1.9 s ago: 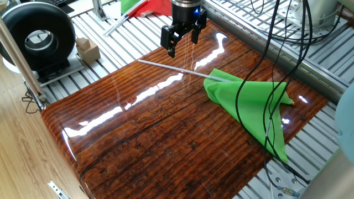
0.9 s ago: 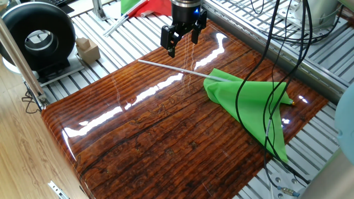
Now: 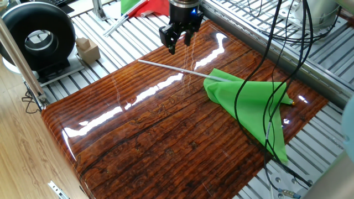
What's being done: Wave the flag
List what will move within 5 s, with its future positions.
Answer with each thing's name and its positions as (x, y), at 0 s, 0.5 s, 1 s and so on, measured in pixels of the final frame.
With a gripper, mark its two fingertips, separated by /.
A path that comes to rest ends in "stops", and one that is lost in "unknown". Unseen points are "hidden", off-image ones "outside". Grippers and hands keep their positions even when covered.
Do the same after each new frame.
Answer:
gripper: (180, 50)/(180, 50) (172, 44)/(172, 44) (172, 45)/(172, 44) (180, 48)/(180, 47) (184, 52)/(184, 52) (188, 56)/(188, 56) (193, 59)/(194, 59) (191, 62)/(196, 56) (191, 63)/(196, 54) (188, 66)/(198, 48) (187, 66)/(196, 52)

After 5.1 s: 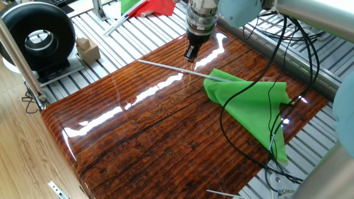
gripper: (188, 65)/(193, 56) (187, 66)/(193, 56) (186, 69)/(191, 59) (185, 71)/(190, 61) (184, 71)/(189, 62) (184, 72)/(188, 63) (184, 72)/(188, 64) (184, 73)/(188, 66) (184, 73)/(187, 67) stops

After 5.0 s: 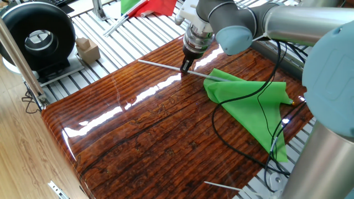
green flag with silver pole: (247, 103) (247, 103) (247, 103) (248, 106) (248, 106) (248, 106) (248, 106) (248, 106) (261, 80) (267, 76) (268, 87)
gripper: (183, 72)/(186, 67) (182, 72)/(185, 68) (182, 73)/(185, 69) (184, 72)/(184, 72) (188, 69)/(188, 69) (192, 62)/(192, 62) (187, 66)/(187, 66) (186, 72)/(186, 72) (190, 53)/(190, 53) (192, 39)/(192, 39) (196, 49)/(196, 49)

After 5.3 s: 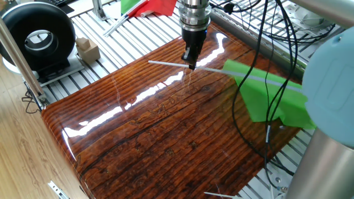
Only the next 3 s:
green flag with silver pole: (269, 93) (269, 93) (269, 88) (269, 84) (269, 79) (268, 84) (267, 90)
gripper: (193, 68)/(193, 68) (197, 60)/(197, 59) (198, 42)/(198, 41) (199, 41)/(199, 40) (196, 54)/(196, 54) (194, 59)/(194, 59) (193, 59)/(193, 59)

